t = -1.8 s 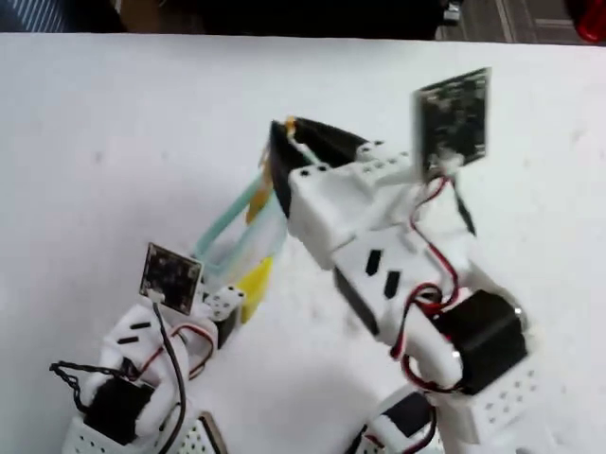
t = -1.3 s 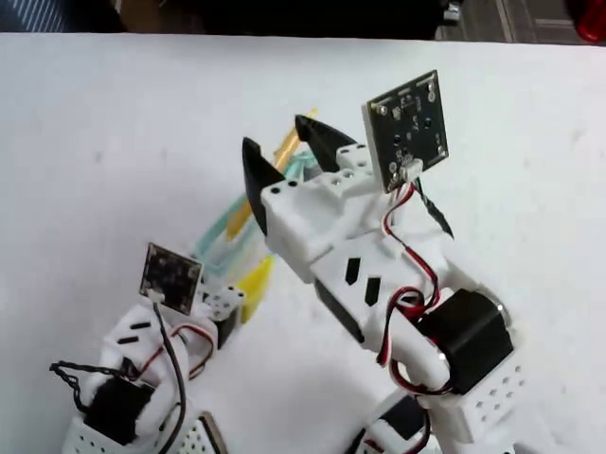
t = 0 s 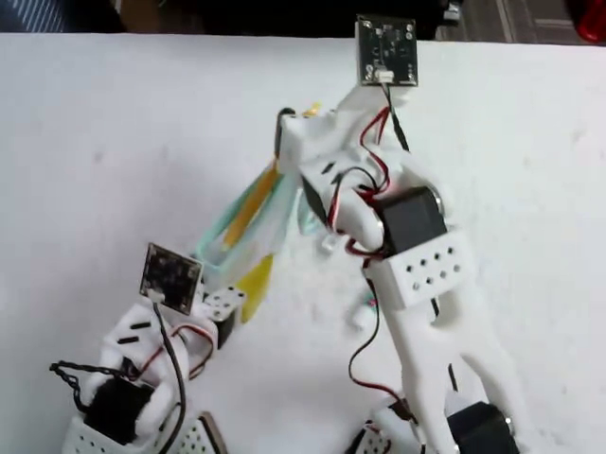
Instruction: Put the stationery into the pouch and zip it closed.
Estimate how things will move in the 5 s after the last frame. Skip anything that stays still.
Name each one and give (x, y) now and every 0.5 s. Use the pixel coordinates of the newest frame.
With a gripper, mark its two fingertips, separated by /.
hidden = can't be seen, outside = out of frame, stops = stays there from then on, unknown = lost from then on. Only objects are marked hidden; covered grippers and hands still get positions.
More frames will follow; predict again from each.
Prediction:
teal mesh zipper pouch: (250, 223) (250, 223) (250, 223) (250, 222) (251, 222) (237, 218) (217, 212) (217, 212) (220, 213) (227, 215) (233, 217)
left gripper: (254, 241)/(274, 253) (254, 241)/(274, 253) (254, 241)/(274, 253) (254, 241)/(274, 252) (254, 241)/(274, 252) (238, 233)/(256, 241) (213, 221)/(228, 224) (213, 221)/(228, 224) (216, 222)/(232, 225) (225, 224)/(240, 228) (233, 227)/(248, 232)
right gripper: (282, 111)/(319, 113) (281, 109)/(301, 111) (285, 103)/(304, 101) (321, 121)/(341, 120) (357, 138)/(378, 138) (363, 174)/(386, 175) (335, 218)/(362, 217) (324, 231)/(358, 227) (324, 236)/(357, 232) (330, 230)/(356, 230) (330, 230)/(353, 230)

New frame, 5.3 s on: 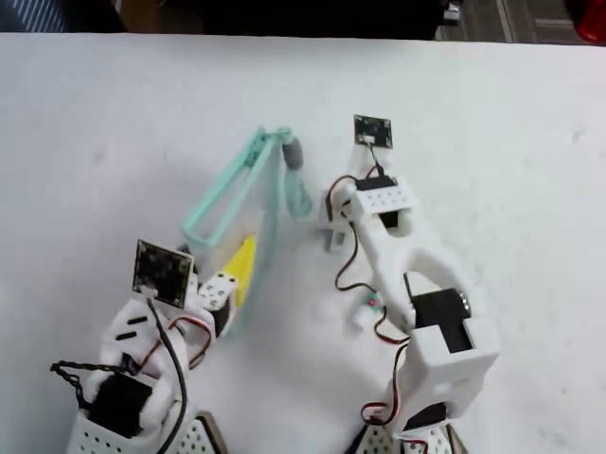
small white eraser: (339, 233) (339, 233) (342, 233) (345, 233) (352, 233) (362, 227) (389, 193) (371, 179) (248, 188) (215, 191) hidden
left gripper: (239, 229)/(254, 235) (240, 230)/(255, 236) (240, 230)/(255, 237) (241, 231)/(256, 238) (241, 232)/(256, 239) (243, 233)/(258, 241) (248, 236)/(265, 245) (254, 239)/(272, 249) stops
right gripper: (329, 231)/(349, 231) (329, 231)/(349, 231) (332, 230)/(352, 230) (336, 228)/(356, 229) (342, 223)/(363, 225) (352, 214)/(374, 215) (377, 188)/(402, 185) (356, 183)/(386, 174) (233, 192)/(258, 173) (200, 195)/(223, 175) (222, 185)/(250, 163)

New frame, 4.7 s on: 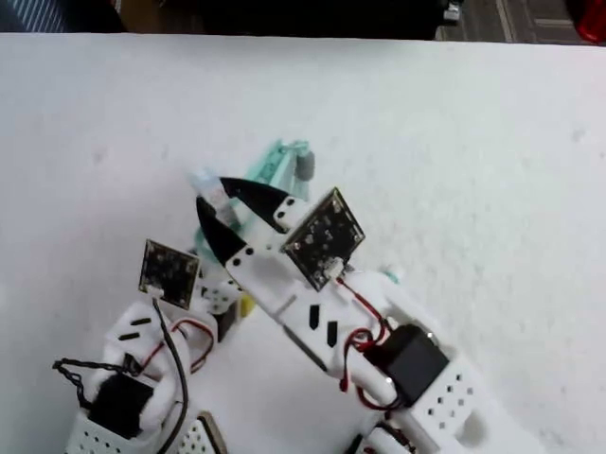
green and white glue stick: (374, 300) hidden hidden (374, 300) (373, 301) (371, 302) (370, 302) (371, 288) (372, 275) (373, 262) (313, 230)
left gripper: (256, 239)/(275, 250) (256, 239)/(275, 249) (256, 239)/(276, 249) (250, 236)/(267, 244) (245, 235)/(260, 242) (245, 236)/(261, 243) (245, 236)/(260, 244) (245, 236)/(260, 244) (245, 236)/(260, 243) (244, 236)/(259, 243) (247, 239)/(262, 248)
right gripper: (198, 197)/(221, 177) (237, 177)/(270, 154) (277, 157)/(320, 130) (349, 184)/(392, 171) (383, 255)/(419, 259) (370, 278)/(403, 287) (370, 283)/(394, 292) (369, 271)/(392, 278) (367, 259)/(390, 265) (365, 248)/(388, 251) (296, 216)/(318, 207)

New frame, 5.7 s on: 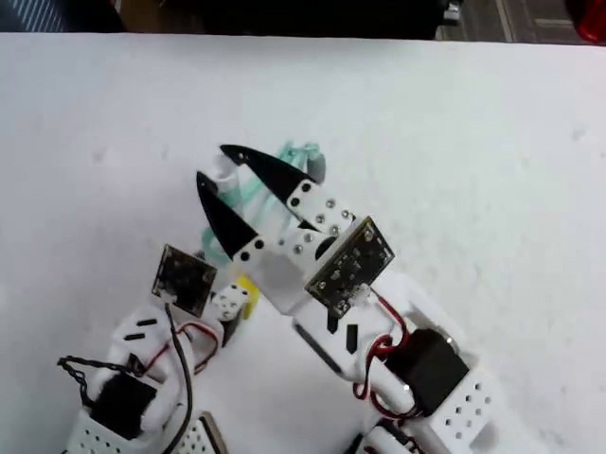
teal mesh zipper pouch: (255, 221) (256, 222) (254, 222) (255, 226) (258, 228) (259, 223) (261, 224) (274, 217) (293, 204) (329, 218) (324, 256)
green and white glue stick: (228, 184) (243, 201) hidden hidden hidden hidden hidden hidden hidden hidden hidden
left gripper: (251, 244)/(265, 255) (251, 244)/(266, 256) (251, 243)/(267, 254) (254, 245)/(270, 256) (257, 246)/(274, 259) (256, 243)/(272, 255) (257, 242)/(274, 254) (244, 237)/(268, 247) (220, 228)/(255, 236) (194, 218)/(236, 223) (209, 224)/(247, 231)
right gripper: (198, 171)/(221, 146) (217, 187)/(238, 166) (255, 175)/(287, 148) (278, 163)/(327, 142) (271, 178)/(329, 162) (243, 196)/(298, 174) (235, 202)/(273, 187) (256, 205)/(277, 192) (285, 200)/(297, 187) (322, 220)/(326, 207) (301, 276)/(304, 264)

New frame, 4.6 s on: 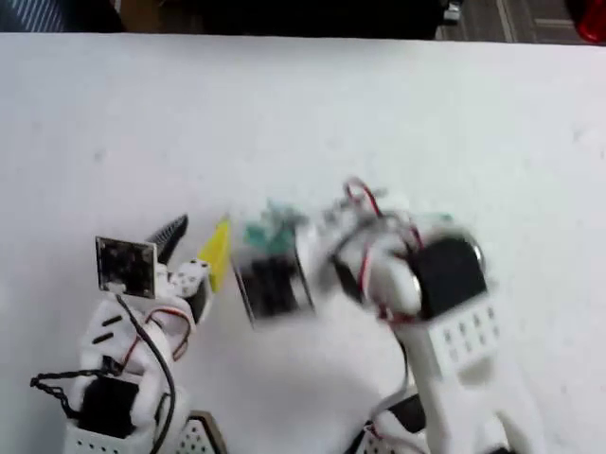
teal mesh zipper pouch: (349, 243) (317, 259) (320, 227) (314, 236) (309, 244) (303, 253) (287, 260) (276, 251) (267, 221) (258, 192) (257, 186)
left gripper: (187, 215)/(227, 219) (215, 226)/(252, 234) (220, 232)/(256, 249) (222, 232)/(260, 259) (223, 232)/(265, 269) (225, 233)/(270, 279) (245, 229)/(284, 286) (254, 232)/(281, 277) (247, 224)/(269, 250) (240, 217)/(256, 222) (239, 216)/(255, 217)
right gripper: (337, 244)/(339, 232) (292, 284)/(295, 272) (290, 214)/(297, 200) (282, 228)/(288, 214) (273, 243)/(279, 229) (265, 257)/(270, 244) (256, 272)/(259, 260) (254, 258)/(255, 243) (284, 227)/(294, 192) (314, 195)/(333, 141) (281, 218)/(302, 162)

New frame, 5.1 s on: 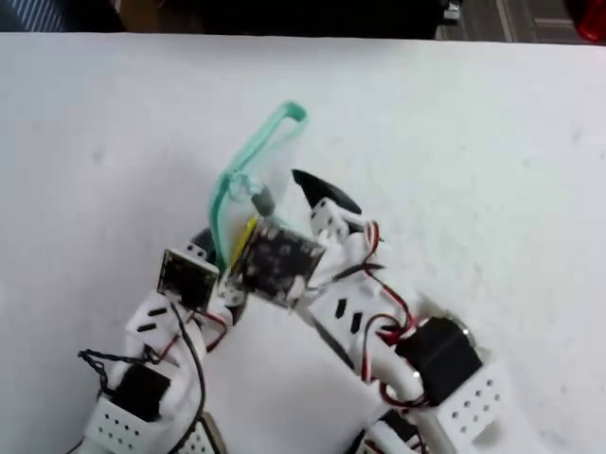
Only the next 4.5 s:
left gripper: (239, 216)/(255, 217) (239, 216)/(255, 217) (240, 219)/(256, 223) (241, 223)/(258, 230) (240, 223)/(255, 232) (237, 222)/(252, 232) (235, 222)/(249, 229) (232, 221)/(246, 225) (230, 220)/(244, 222) (233, 220)/(248, 224)
right gripper: (272, 225)/(293, 170) (256, 209)/(283, 158) (245, 201)/(266, 165) (235, 192)/(248, 172) (245, 197)/(257, 182) (250, 193)/(261, 180) (247, 174)/(259, 161) (245, 155)/(257, 143) (264, 134)/(276, 123) (268, 132)/(280, 121)

